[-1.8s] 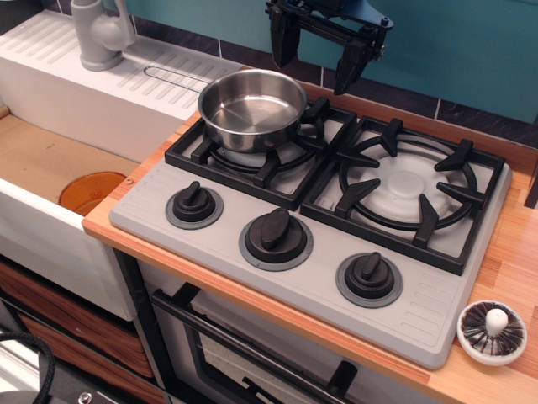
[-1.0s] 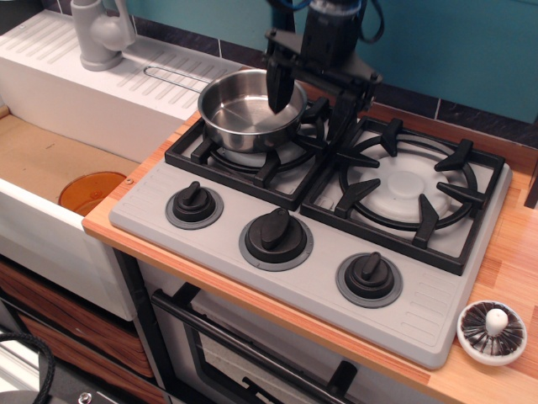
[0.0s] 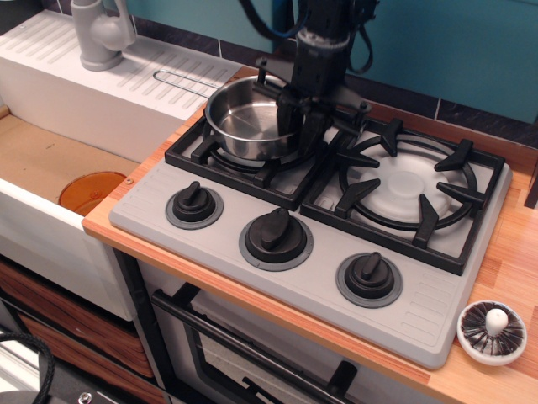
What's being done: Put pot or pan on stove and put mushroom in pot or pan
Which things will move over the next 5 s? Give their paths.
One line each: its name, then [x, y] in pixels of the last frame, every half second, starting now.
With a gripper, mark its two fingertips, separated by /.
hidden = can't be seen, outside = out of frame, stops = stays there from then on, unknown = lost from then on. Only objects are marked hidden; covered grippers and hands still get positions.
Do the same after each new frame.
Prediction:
steel saucepan with wire handle: [257, 118] [255, 117] [259, 76] [334, 58] [384, 86] [398, 120] [406, 152] [405, 164] stops
black robot gripper: [286, 143]/[304, 153] [287, 138]/[302, 146] [300, 100]/[314, 107] [385, 86]/[400, 94] [428, 114]/[445, 124] [440, 146]/[457, 157] [442, 167]/[468, 183] [425, 157]/[485, 189] [412, 130]/[484, 167] [424, 170]/[500, 207] [436, 211]/[517, 247]

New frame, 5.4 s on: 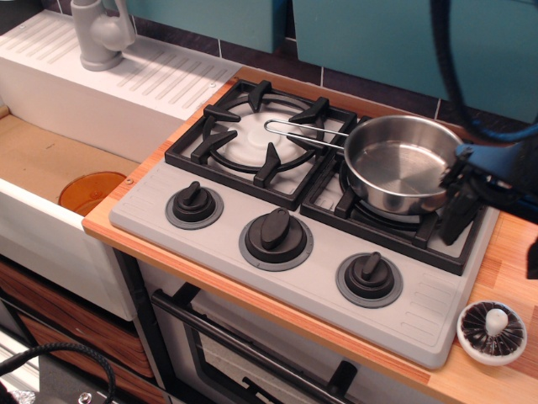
white and black toy mushroom: [492, 332] [492, 332] [492, 332] [492, 332] [491, 333] [491, 336] [495, 339] [491, 327] [457, 260] [423, 193] [389, 125]
black robot gripper: [446, 244]/[530, 279] [456, 282]/[534, 316] [461, 308]/[536, 340] [453, 318]/[534, 348] [447, 327]/[527, 355] [444, 335]/[523, 362] [453, 339]/[527, 365] [449, 328]/[523, 353] [417, 262]/[488, 284] [385, 195]/[454, 215] [352, 128]/[419, 146]

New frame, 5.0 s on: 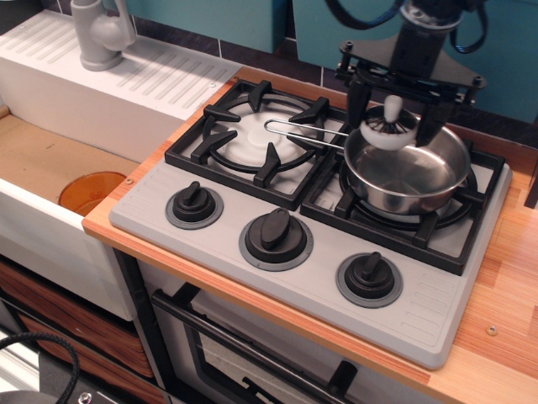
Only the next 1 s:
white and black toy mushroom: [389, 125] [393, 153] [394, 158]
black robot gripper: [352, 128]/[419, 146] [345, 119]/[415, 139] [338, 114]/[409, 136]

